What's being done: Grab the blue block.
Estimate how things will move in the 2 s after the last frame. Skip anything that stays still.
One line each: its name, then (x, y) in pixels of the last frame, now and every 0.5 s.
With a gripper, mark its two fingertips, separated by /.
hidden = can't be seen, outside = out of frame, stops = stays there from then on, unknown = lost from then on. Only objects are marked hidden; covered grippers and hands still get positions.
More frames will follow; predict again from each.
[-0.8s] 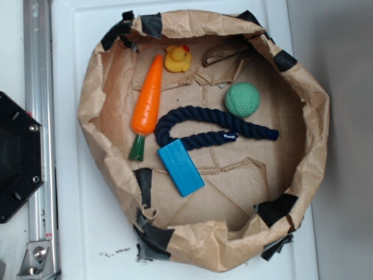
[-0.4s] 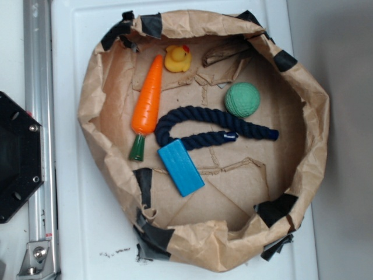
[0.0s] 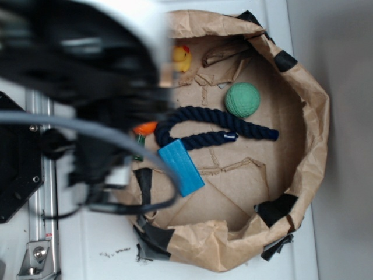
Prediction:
black robot gripper: (125, 79)/(85, 79) (169, 93)/(128, 101) (195, 116)/(154, 128) (196, 147)/(156, 161) (196, 157)/(160, 173)

